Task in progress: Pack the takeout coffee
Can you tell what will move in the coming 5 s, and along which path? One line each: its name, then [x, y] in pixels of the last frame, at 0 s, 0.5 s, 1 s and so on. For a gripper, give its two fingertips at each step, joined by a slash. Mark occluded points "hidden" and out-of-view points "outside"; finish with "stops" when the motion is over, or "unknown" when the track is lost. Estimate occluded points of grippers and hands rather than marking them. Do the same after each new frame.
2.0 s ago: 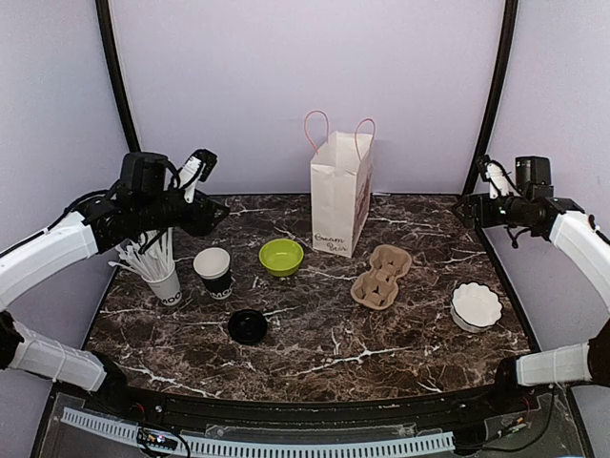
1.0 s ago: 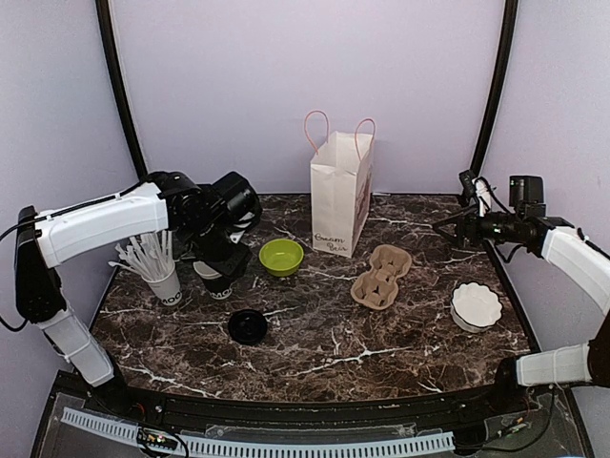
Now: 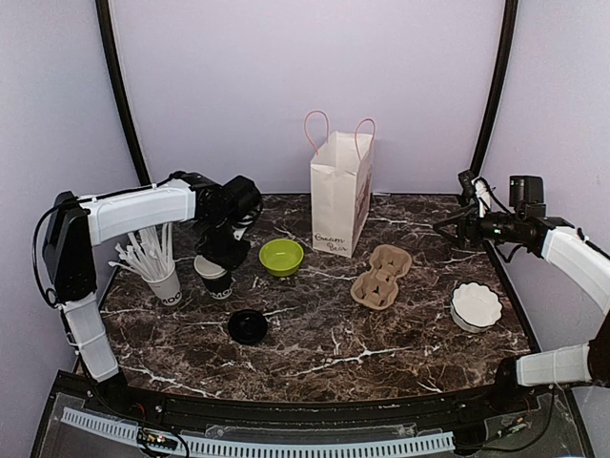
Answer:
black paper coffee cup: [214, 273] [260, 261] [308, 305] [312, 315] stops
black plastic lid: [248, 326] [248, 326] [248, 326] [248, 326] [248, 326] [248, 326] [248, 326] [248, 326] [248, 327] [245, 329] [257, 307]
robot's left gripper: [227, 265]/[234, 269] [270, 253]/[271, 254] [324, 308]/[325, 309] [324, 310]/[332, 324] [267, 276]/[291, 301] [245, 318]/[260, 334] [253, 324]/[266, 339] [252, 315]/[267, 332] [244, 331]/[254, 343] [245, 340]/[253, 350] [245, 338]/[248, 342]
robot's right gripper: [435, 226]/[448, 217] [436, 226]/[448, 217] [435, 228]/[447, 219] [435, 228]/[447, 219] [434, 232]/[446, 222] [434, 233]/[445, 225] [434, 235]/[444, 226] [433, 238]/[443, 230] stops

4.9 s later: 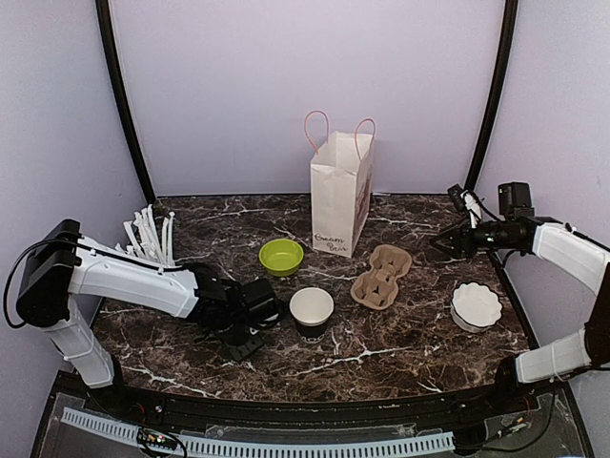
black plastic lid: [245, 329] [290, 245] [358, 195] [361, 189] [363, 183] [368, 192] [365, 196] [355, 219] [324, 271] [315, 292] [315, 299]
robot's left gripper: [246, 341]/[249, 345] [296, 257]/[300, 261] [365, 215]/[369, 220] [369, 198]/[373, 202] [371, 201]/[374, 205] [377, 210]/[380, 214] [368, 204]/[383, 223] [265, 233]/[288, 249] [203, 226]/[230, 235] [200, 229]/[225, 237] [199, 230]/[224, 238]
robot's right gripper: [432, 241]/[441, 233] [423, 213]/[433, 204] [399, 192]/[391, 197] [378, 197]/[364, 208] [388, 183]/[365, 198] [378, 188]/[364, 201] [374, 191]/[363, 200] [357, 224]/[361, 212] [319, 279]/[322, 257] [314, 302]/[315, 277] [313, 309]/[313, 284]

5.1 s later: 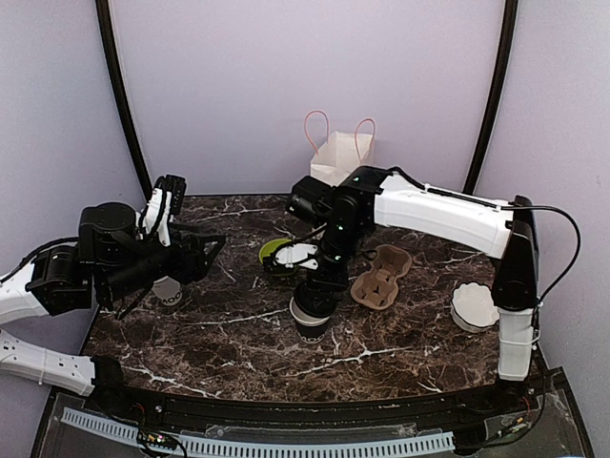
robot's left gripper: [199, 230]/[224, 239] [199, 233]/[225, 242] [228, 248]/[253, 254] [258, 275]/[283, 278] [271, 287]/[294, 287] [271, 287]/[293, 286] [269, 295]/[290, 294] [277, 292]/[289, 291] [280, 296]/[290, 294] stops
robot's right gripper: [313, 309]/[313, 284] [311, 317]/[311, 284] [336, 284]/[338, 252] [354, 305]/[358, 282] [341, 304]/[346, 282] [335, 300]/[340, 279] [333, 299]/[339, 279] [350, 287]/[355, 278] [340, 301]/[344, 297] [335, 299]/[338, 295] [332, 301]/[336, 300]

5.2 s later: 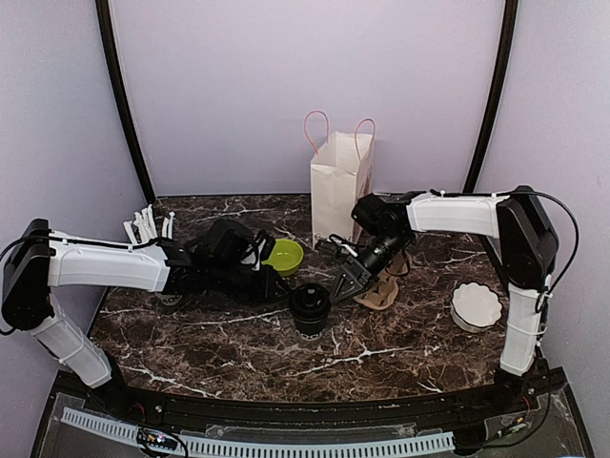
robot's left gripper: [283, 296]/[290, 294] [278, 289]/[292, 287] [280, 271]/[304, 275] [280, 293]/[300, 296] [277, 300]/[297, 302] [263, 279]/[277, 277] [271, 284]/[283, 282] [274, 287]/[285, 285] [277, 289]/[287, 287] [279, 294]/[286, 291] [278, 296]/[293, 295]
robot's right gripper: [332, 301]/[335, 301] [336, 291]/[341, 288] [345, 301]/[350, 294] [331, 300]/[335, 295] [335, 283]/[341, 278] [341, 290]/[346, 286] [333, 299]/[338, 297] [327, 299]/[332, 298] [325, 301]/[331, 300] [325, 301]/[330, 301] [329, 290]/[335, 286]

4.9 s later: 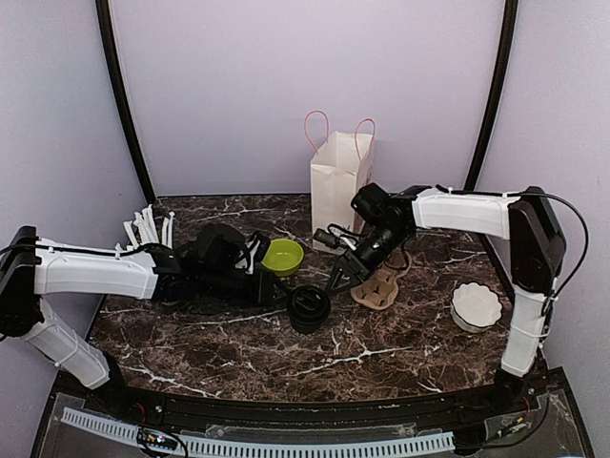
black paper coffee cup: [308, 311] [303, 310] [303, 310] [304, 309] [301, 311] [304, 310] [302, 311] [305, 306] [317, 289] [403, 226] [440, 238]
black plastic lid: [309, 302] [303, 300] [303, 298] [305, 295] [300, 298] [305, 297] [301, 300] [305, 294] [318, 275] [408, 212] [443, 222]
robot's left gripper: [276, 297]/[290, 296] [272, 271]/[291, 273] [254, 239]/[282, 250] [247, 182]/[279, 202] [198, 171]/[236, 187] [189, 167]/[228, 181] [188, 167]/[227, 181] [189, 167]/[227, 181] [191, 168]/[229, 183] [194, 171]/[232, 186] [199, 174]/[236, 190]
robot's right gripper: [328, 293]/[334, 290] [345, 275]/[349, 264] [337, 284]/[338, 257] [321, 297]/[319, 263] [305, 307]/[301, 272] [306, 315]/[301, 281] [305, 312]/[303, 282] [305, 312]/[303, 283] [319, 286]/[320, 258] [409, 217]/[421, 200] [437, 225]/[453, 217]

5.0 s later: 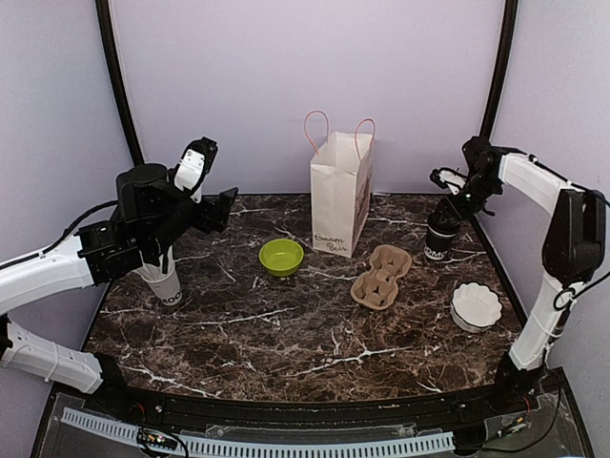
robot's left gripper: [198, 174]/[236, 191] [223, 182]/[257, 204] [245, 179]/[277, 196] [299, 167]/[330, 175] [313, 173]/[341, 177] [293, 135]/[322, 133] [305, 159]/[328, 157] [319, 154]/[319, 153] [309, 117]/[317, 116] [296, 139]/[322, 135] [310, 147]/[314, 146]
robot's right gripper: [437, 224]/[453, 215] [433, 228]/[452, 221] [434, 210]/[455, 203] [415, 189]/[433, 179] [408, 197]/[423, 187] [409, 200]/[424, 189] [407, 207]/[422, 196] [408, 210]/[422, 199] stops

